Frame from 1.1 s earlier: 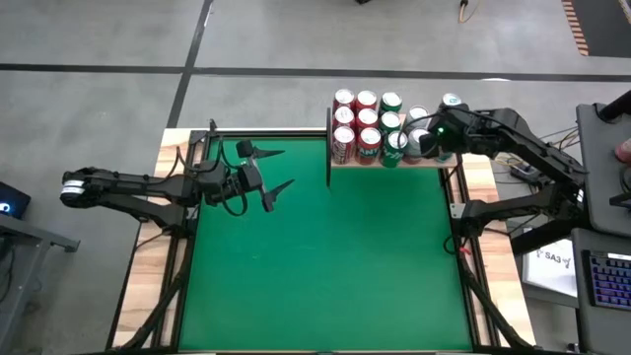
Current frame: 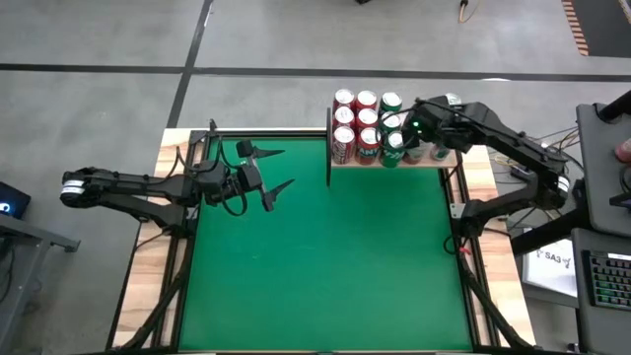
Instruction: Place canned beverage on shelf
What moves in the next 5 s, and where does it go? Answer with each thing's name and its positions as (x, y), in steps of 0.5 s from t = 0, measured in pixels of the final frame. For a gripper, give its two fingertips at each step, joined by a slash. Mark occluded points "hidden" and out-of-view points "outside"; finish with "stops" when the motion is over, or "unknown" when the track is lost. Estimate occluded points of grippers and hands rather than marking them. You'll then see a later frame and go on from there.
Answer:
robot's left gripper: (285, 152)/(295, 177) (285, 152)/(295, 177) (285, 152)/(295, 177) (285, 152)/(295, 177) (285, 152)/(295, 178) (283, 151)/(293, 177) (261, 157)/(269, 184) (248, 178)/(252, 204) (242, 178)/(246, 197) (240, 173)/(244, 184) (250, 200)/(250, 202)
robot's right gripper: (430, 126)/(430, 126) (442, 128)/(442, 128) (442, 128)/(442, 128) (442, 130)/(442, 129) (443, 130)/(444, 130) (444, 130)/(444, 130) (423, 131)/(423, 130) (396, 183)/(396, 182) (365, 199)/(365, 198) (384, 193)/(384, 192) (400, 201)/(400, 201)

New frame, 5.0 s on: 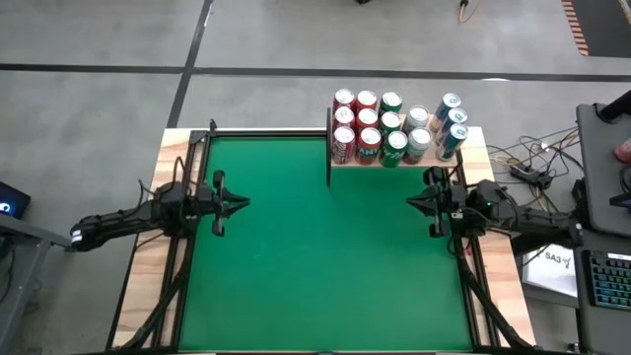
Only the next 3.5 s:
robot's left gripper: (250, 200)/(250, 202) (250, 188)/(250, 188) (253, 192)/(253, 192) stops
robot's right gripper: (400, 201)/(400, 201) (396, 189)/(396, 189) (392, 195)/(392, 194) (392, 195)/(392, 195) (392, 195)/(392, 195) (396, 206)/(396, 206) stops

